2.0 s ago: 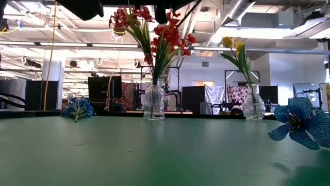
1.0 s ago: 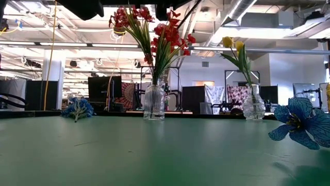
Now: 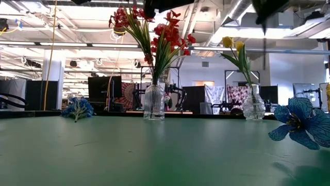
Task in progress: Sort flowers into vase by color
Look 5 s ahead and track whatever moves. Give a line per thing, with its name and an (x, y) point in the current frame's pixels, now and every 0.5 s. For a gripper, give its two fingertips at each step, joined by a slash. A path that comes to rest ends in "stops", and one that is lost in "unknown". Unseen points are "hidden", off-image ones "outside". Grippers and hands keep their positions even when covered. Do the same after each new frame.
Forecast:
blue flower bunch with long leaves: (263, 10) (290, 10) (312, 8) (321, 5) (318, 6) (320, 7) (323, 7) (321, 7) (319, 7) (315, 9) (310, 10)
robot's left gripper: outside (194, 5)/outside (193, 12)/(201, 5) (195, 12)/(202, 5) (195, 12)/(203, 4) (195, 13)/(202, 6) (195, 14)/(202, 7) (195, 14)/(202, 7) (195, 15)/(202, 8) (195, 17)/(202, 10) (194, 19)/(202, 12)
robot's right gripper: (257, 25)/(257, 26) (299, 34)/(299, 35) (316, 32)/(315, 33) (326, 26)/(325, 27) (327, 30)/(326, 31) (325, 30)/(323, 31) (326, 28)/(324, 29) (328, 27)/(326, 29) outside/(328, 46) outside/(327, 47) outside

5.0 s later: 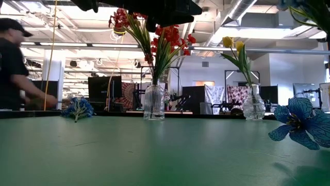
blue flower bunch with long leaves: (310, 10) (309, 11) (310, 24) (309, 29) (308, 31) (308, 30) (308, 31) (308, 33) (307, 33) (306, 32) (306, 30)
robot's left gripper: (194, 19)/(202, 12) (195, 19)/(202, 12) (195, 18)/(202, 12) (195, 20)/(202, 14) (195, 20)/(202, 14) (195, 21)/(202, 16) (195, 22)/(202, 16) stops
robot's right gripper: outside outside outside outside outside outside outside (260, 34)/(267, 36) (274, 49)/(274, 49) (283, 50)/(283, 50) (287, 23)/(287, 23)

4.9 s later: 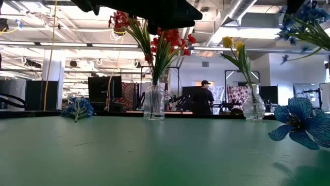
blue flower bunch with long leaves: (307, 30) (304, 29) (301, 28) (302, 27) (309, 24) (316, 24) stops
robot's left gripper: (195, 23)/(202, 18) (195, 24)/(202, 18) (195, 24)/(202, 18) (195, 25)/(202, 20) (196, 26)/(202, 20) (196, 27)/(202, 21) (194, 26)/(200, 20) (116, 68)/(127, 68) (67, 96)/(79, 100) (71, 118)/(84, 118) (80, 111)/(92, 112)
robot's right gripper: (287, 32)/(287, 32) (287, 22)/(287, 22) (265, 44)/(265, 44) (265, 58)/(265, 58) (280, 59)/(281, 59) (288, 38)/(289, 38) outside outside (274, 2)/(274, 2) stops

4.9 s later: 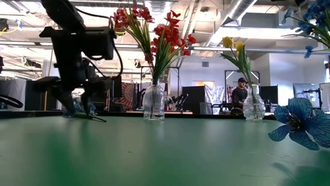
blue flower bunch with green stem: (81, 110) (81, 110) (80, 110) (110, 109) (117, 103) (116, 97) hidden hidden hidden hidden hidden
robot's left gripper: (74, 114)/(87, 115) (89, 111)/(102, 110) (84, 121)/(97, 122) (94, 118)/(95, 118) (76, 84)/(76, 84) (58, 74)/(58, 74) outside outside outside outside outside
robot's right gripper: (274, 3)/(274, 3) (275, 5)/(275, 6) (277, 7)/(276, 8) (275, 4)/(275, 5) (275, 4)/(275, 5) (274, 2)/(274, 2) (274, 1)/(274, 2) (276, 6)/(276, 6) (277, 9)/(277, 9) (279, 11)/(279, 12) (283, 16)/(283, 16)

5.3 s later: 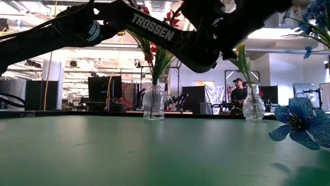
blue flower bunch with green stem: hidden hidden (316, 4) (309, 4) (303, 6) (301, 8) (300, 9) (299, 10) hidden hidden hidden
robot's left gripper: outside outside outside outside outside outside outside outside outside (283, 0)/outside (265, 25)/(267, 25)
robot's right gripper: (294, 5)/(294, 5) outside outside outside outside outside outside outside outside outside outside

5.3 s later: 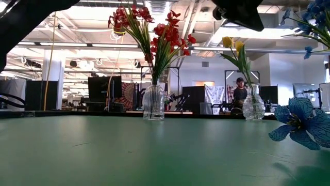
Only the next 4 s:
blue flower bunch with long leaves: (316, 26) (316, 26) (313, 26) (316, 24) (316, 22) (314, 20) (312, 20) stops

